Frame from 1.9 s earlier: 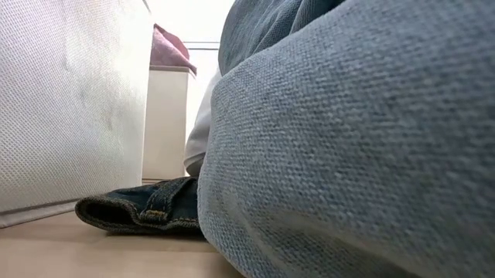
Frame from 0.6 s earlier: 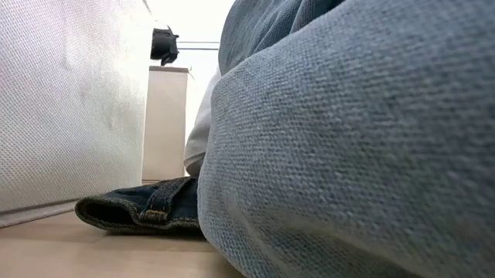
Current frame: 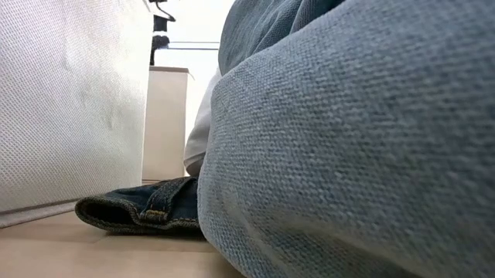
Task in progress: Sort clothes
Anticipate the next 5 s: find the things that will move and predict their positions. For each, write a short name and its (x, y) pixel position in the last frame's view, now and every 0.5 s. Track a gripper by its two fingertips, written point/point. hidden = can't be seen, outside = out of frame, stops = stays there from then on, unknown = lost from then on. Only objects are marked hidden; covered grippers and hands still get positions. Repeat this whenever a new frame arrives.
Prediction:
black gripper: (135, 86)/(143, 88) (141, 88)/(149, 89) (147, 89)/(155, 90) (143, 100)/(151, 102) (162, 53)/(157, 56) (128, 58)/(124, 62) (124, 69)/(128, 73) (141, 66)/(145, 70) (161, 81)/(155, 83) (152, 89)/(147, 91) (178, 74)/(171, 78)

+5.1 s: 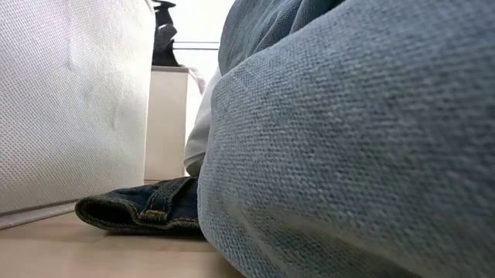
black gripper: (185, 69)/(178, 74) (207, 51)/(196, 58) (206, 55)/(196, 61) (215, 31)/(210, 41) (224, 32)/(220, 42) (229, 33)/(224, 44) (230, 33)/(224, 43) (227, 10)/(221, 9) outside (284, 33)/(280, 44) outside

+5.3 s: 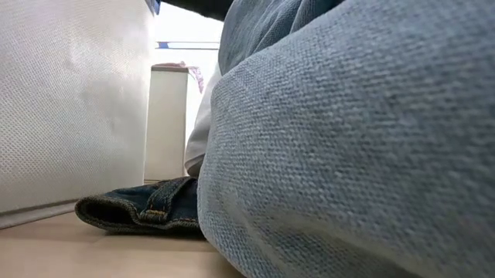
turquoise garment: hidden (192, 36) (159, 42) (164, 55) (164, 62) (164, 66) (161, 68) (158, 71) (158, 71) hidden hidden
black gripper: outside outside outside outside outside (157, 48)/(157, 50) (174, 55)/(163, 55) (153, 70)/(146, 70) (138, 48)/(131, 49) (135, 83)/(128, 84) outside

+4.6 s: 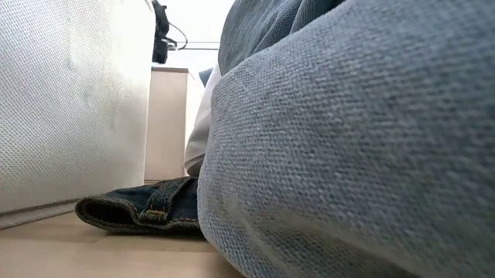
light blue jeans: (356, 139) (356, 139) (356, 139) (356, 139) (356, 139) (356, 139) (356, 139) (356, 138) (370, 139) stops
dark blue jeans: (155, 206) (155, 206) (155, 206) (155, 206) (155, 206) (155, 206) (155, 206) (155, 206) (169, 216) stops
light grey garment: (212, 127) (212, 127) (212, 127) (212, 127) (212, 127) (212, 127) (212, 127) (213, 130) (227, 124) stops
black gripper: (135, 93)/(128, 94) outside outside outside (166, 64)/(159, 66) (170, 56)/(164, 69) (166, 26)/(162, 32) (174, 12)/(172, 22) (179, 21)/(175, 30) stops

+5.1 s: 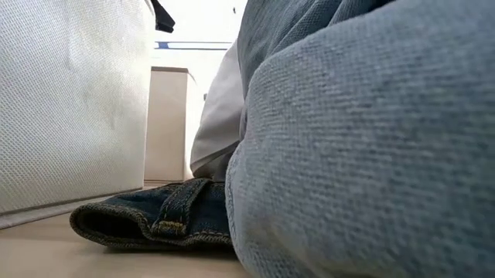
white garment: hidden hidden hidden (238, 50) (222, 82) (223, 85) (220, 72) (188, 47) (172, 52) (167, 67) (166, 73)
black gripper: (176, 23)/(172, 32) outside outside outside (261, 4)/(258, 14) (271, 4)/(267, 14) outside outside outside (145, 60)/(139, 62) outside

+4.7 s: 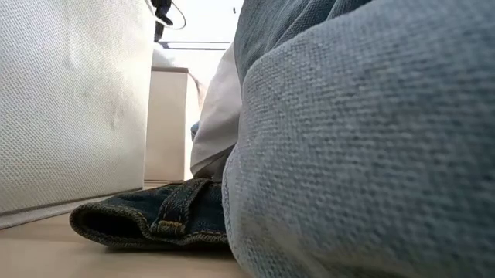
white garment: (166, 73) (166, 73) (167, 81) (169, 86) stops
black gripper: (145, 60)/(139, 62) outside (135, 83)/(130, 85) (131, 70)/(125, 72) (137, 69)/(131, 71) (143, 78)/(138, 81) (143, 87)/(138, 89) (143, 95)/(138, 97) outside outside outside

